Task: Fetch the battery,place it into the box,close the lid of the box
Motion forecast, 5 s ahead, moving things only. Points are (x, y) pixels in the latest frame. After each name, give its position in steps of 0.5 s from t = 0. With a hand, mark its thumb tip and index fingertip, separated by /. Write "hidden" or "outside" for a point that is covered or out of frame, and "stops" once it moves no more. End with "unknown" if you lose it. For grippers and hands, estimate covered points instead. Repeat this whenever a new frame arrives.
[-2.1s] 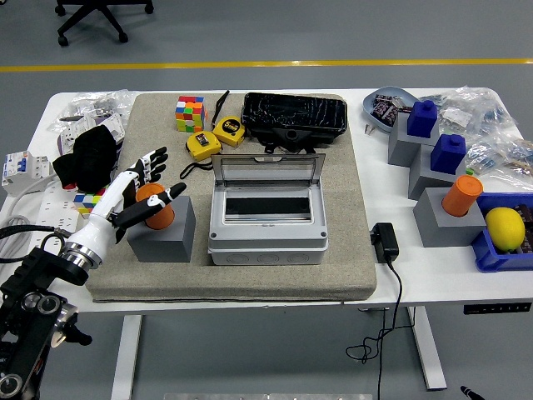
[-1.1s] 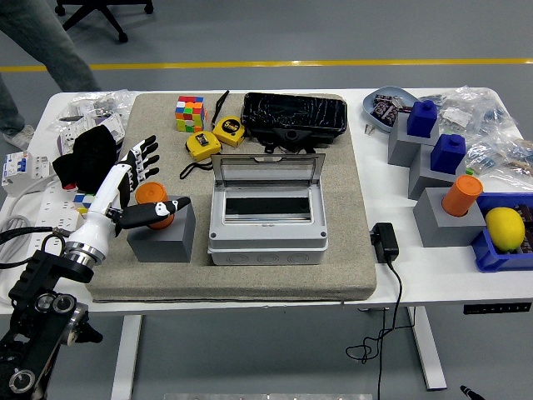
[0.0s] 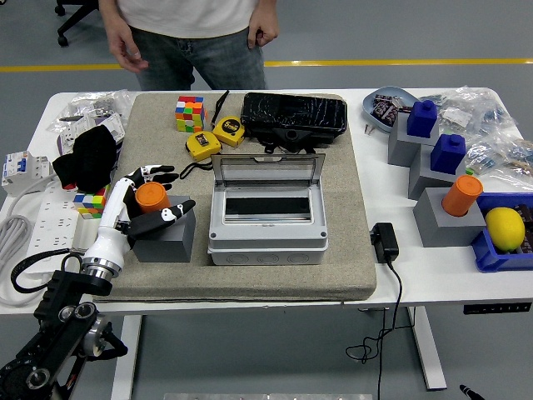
orange cylindrical battery: (155, 206) (156, 206) (157, 207) (156, 206) (152, 205) (156, 196) (192, 190) (241, 200) (268, 208) (270, 202) (267, 198)
left robot hand: (194, 202)/(173, 168) (198, 204)/(176, 185) (200, 204)/(176, 194) (199, 201)/(175, 192) (196, 193)/(169, 187) (203, 187)/(175, 178) (245, 196)/(216, 175) (295, 219)/(268, 185) (318, 231)/(295, 195) (319, 223)/(298, 189) (313, 217)/(294, 183)
human hand on the left: (138, 57)/(147, 66) (201, 14)/(200, 20) (208, 30)/(210, 37) (210, 35)/(211, 43) outside outside outside outside outside outside outside
human hand on the right: (251, 47)/(259, 43) (285, 75)/(290, 76) (268, 148)/(256, 160) (266, 152)/(255, 173) stops

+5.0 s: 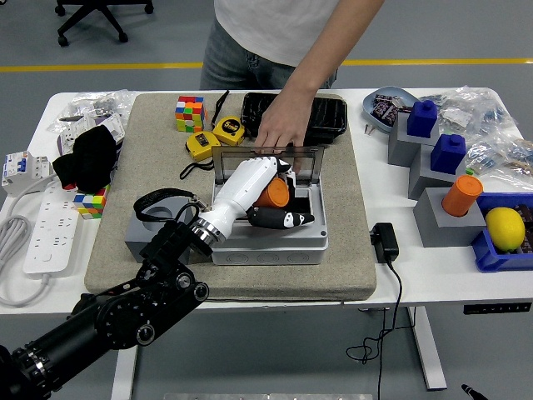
orange cylindrical battery: (267, 198) (270, 200) (270, 203) (269, 206) (261, 209) (261, 210) (261, 210) (262, 209) stops
left robot hand: (313, 217)/(294, 183) (315, 221)/(297, 186) (316, 226)/(297, 190) (317, 227)/(297, 193) (323, 226)/(305, 191) (341, 216)/(323, 184) (343, 183)/(328, 139) (322, 159)/(308, 96) (306, 148)/(283, 92) (294, 140)/(268, 108) (295, 152)/(274, 134)
human hand on the right: (265, 152)/(254, 172) (265, 152)/(254, 172) (265, 152)/(254, 172) (265, 152)/(254, 172) (265, 152)/(254, 172) (288, 157)/(279, 175) (347, 187)/(344, 199) (281, 188)/(272, 207) (311, 145)/(311, 160) (259, 149)/(256, 173) (256, 145)/(265, 173)

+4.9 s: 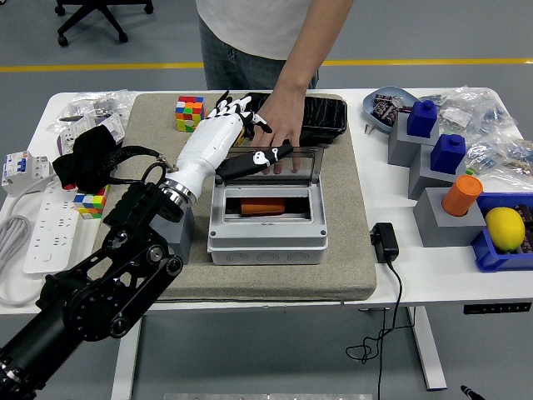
transparent hinged box lid: (267, 166) (267, 165) (267, 165) (267, 166) (267, 168) (267, 169) (267, 168) (268, 170) (268, 182) (270, 205) (270, 205)
left robot hand: (291, 148)/(271, 131) (309, 170)/(287, 149) (307, 166)/(286, 135) (300, 165)/(280, 127) (306, 175)/(287, 136) (309, 177)/(290, 138) (296, 163)/(274, 125) (280, 181)/(253, 150) (282, 205)/(251, 172) (279, 227)/(251, 200) (256, 147)/(239, 128)
right robot hand: (462, 388)/(491, 398) (462, 388)/(491, 398) (463, 388)/(492, 398) (463, 388)/(492, 398) (463, 388)/(492, 398) (464, 387)/(493, 398) (466, 386)/(495, 398) (471, 389)/(500, 398) (479, 389)/(506, 398) stops
human hand on the left: outside outside outside outside outside (185, 40)/(192, 44) (190, 48)/(189, 54) (191, 49)/(189, 56) (191, 49)/(190, 55) (192, 47)/(191, 53) outside
human hand on the right: (256, 145)/(265, 173) (256, 146)/(265, 173) (256, 145)/(265, 172) (256, 146)/(260, 170) (256, 148)/(255, 169) (255, 148)/(258, 168) (254, 148)/(261, 168) (256, 150)/(261, 168) (255, 160)/(261, 170) (253, 158)/(253, 176) (228, 139)/(239, 153)

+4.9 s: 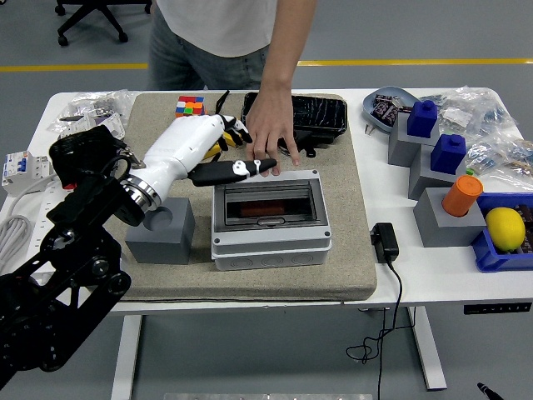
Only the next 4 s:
left robot hand: (276, 162)/(251, 141) (177, 85)/(192, 74) (52, 97)/(91, 93) (85, 110)/(107, 101) (105, 116)/(120, 107) (104, 114)/(123, 107) (101, 121)/(122, 113) (113, 115)/(133, 108) (117, 118)/(136, 111)
right robot hand: (479, 385)/(507, 398) (476, 386)/(504, 398) (474, 388)/(502, 398) (479, 391)/(506, 398) (481, 389)/(509, 398) (484, 377)/(514, 398) (487, 373)/(517, 398) (495, 374)/(523, 398) (496, 371)/(524, 398)
human hand on the right: (250, 159)/(261, 174) (138, 61)/(150, 68) outside outside outside outside outside outside outside

